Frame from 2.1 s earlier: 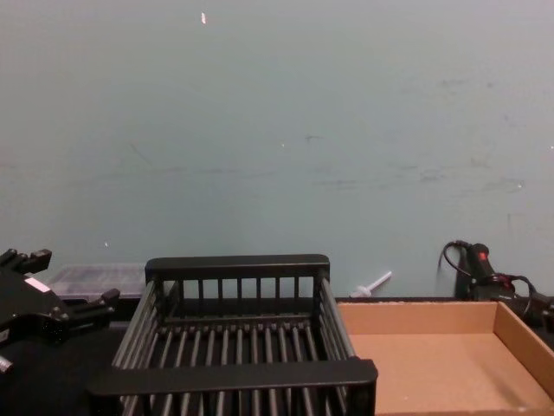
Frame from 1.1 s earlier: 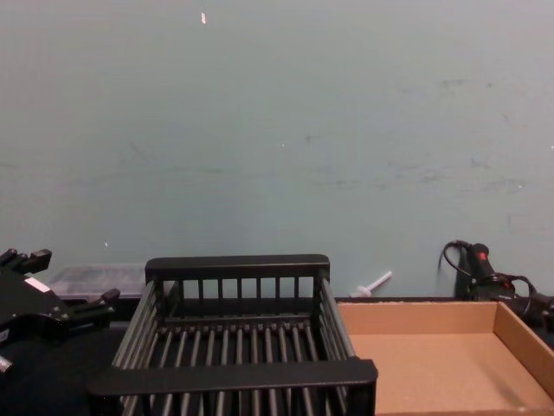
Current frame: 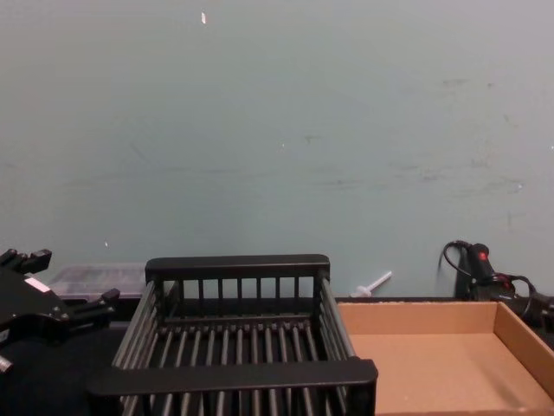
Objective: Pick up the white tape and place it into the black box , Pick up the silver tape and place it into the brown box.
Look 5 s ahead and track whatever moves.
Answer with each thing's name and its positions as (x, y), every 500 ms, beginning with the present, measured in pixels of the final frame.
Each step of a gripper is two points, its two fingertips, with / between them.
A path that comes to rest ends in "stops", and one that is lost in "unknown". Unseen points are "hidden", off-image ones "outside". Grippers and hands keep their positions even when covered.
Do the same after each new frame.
right gripper: (532, 303)/(552, 267) (526, 314)/(552, 277) (523, 321)/(552, 283) outside outside outside outside outside outside outside outside

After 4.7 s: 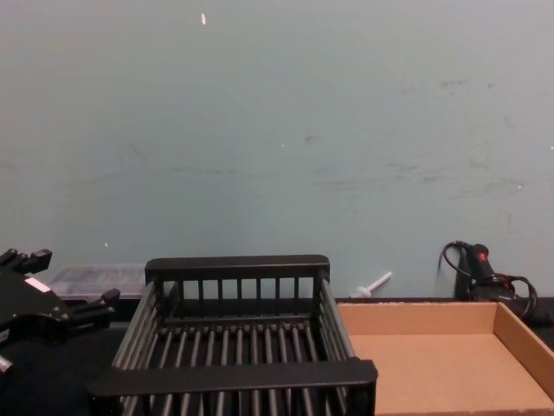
white tape roll: hidden hidden hidden (499, 414) (462, 356) (415, 283) (358, 228) (276, 254) (260, 300) (269, 343) (269, 354)
right gripper: outside outside outside (542, 405)/(550, 396) (498, 340)/(506, 332) (444, 260)/(452, 251) (380, 199)/(388, 191) (296, 222)/(304, 214) (275, 256)/(285, 246) (267, 260)/(291, 238) (257, 268)/(300, 230)

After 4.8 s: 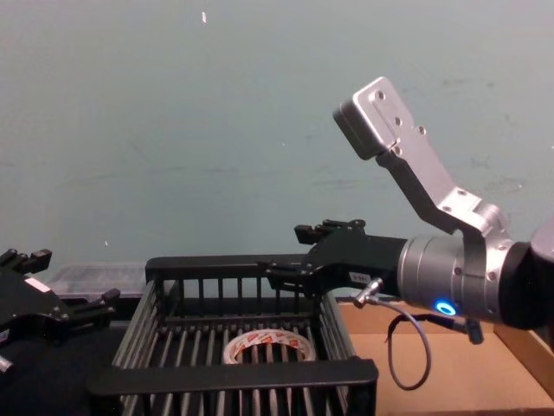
right gripper: (260, 267)/(297, 232) (254, 270)/(305, 227) (270, 269)/(321, 223) (323, 269)/(378, 226) (367, 335)/(424, 289) (405, 414)/(464, 367) outside outside outside outside outside

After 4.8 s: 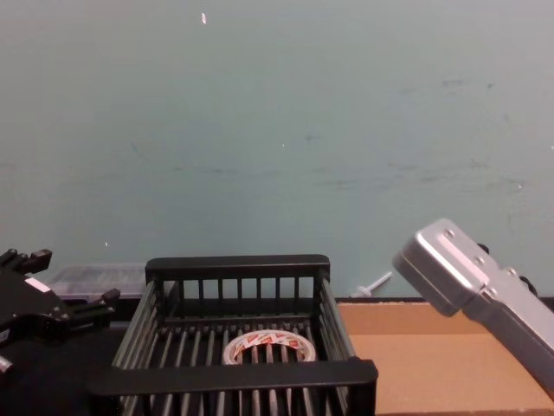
silver tape roll: hidden hidden hidden hidden hidden (458, 328) (454, 277) (426, 293) (415, 314) (416, 335) (418, 357)
right gripper: outside outside outside outside outside (462, 298)/(475, 286) (459, 253)/(472, 244) (431, 272)/(443, 264) (420, 294)/(432, 287) (410, 302)/(439, 286) (399, 307)/(448, 280)

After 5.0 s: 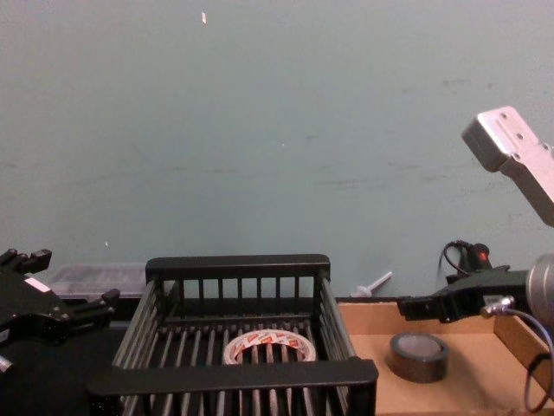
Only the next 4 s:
right gripper: (399, 307)/(448, 280) (413, 296)/(467, 269) (426, 285)/(486, 258) (454, 287)/(517, 254) (482, 303)/(547, 263) (482, 314)/(546, 272) (481, 319)/(545, 277) stops

